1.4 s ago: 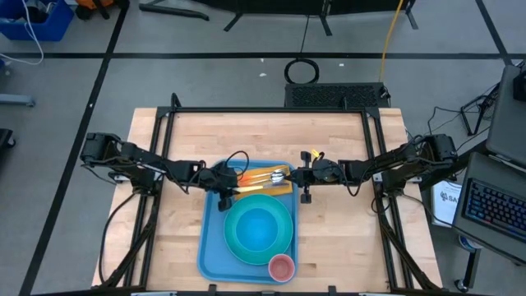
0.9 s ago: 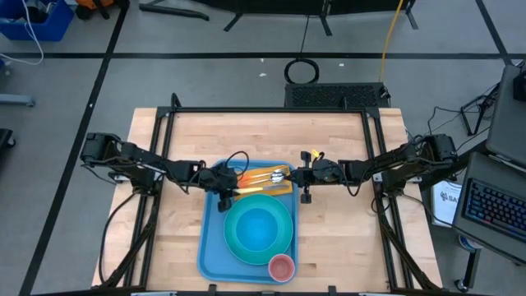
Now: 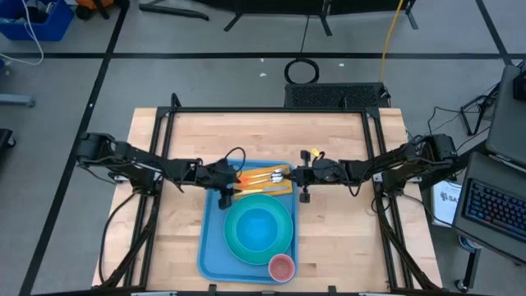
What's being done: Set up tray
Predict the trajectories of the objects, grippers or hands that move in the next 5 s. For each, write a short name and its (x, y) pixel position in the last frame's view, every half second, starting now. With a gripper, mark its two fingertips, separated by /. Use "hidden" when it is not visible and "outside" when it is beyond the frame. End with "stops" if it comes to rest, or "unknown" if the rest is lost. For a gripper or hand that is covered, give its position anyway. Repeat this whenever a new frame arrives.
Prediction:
robot's left gripper: (241, 183)/(242, 191) (234, 177)/(235, 180) (240, 190)/(240, 191) (219, 190)/(219, 191) (194, 180)/(194, 180) (187, 171)/(187, 171) (182, 166)/(182, 169) stops
robot's right gripper: (283, 177)/(283, 177) (285, 168)/(285, 168) (284, 175)/(284, 175) (309, 173)/(309, 173) (329, 170)/(329, 170) (348, 161)/(348, 161) stops

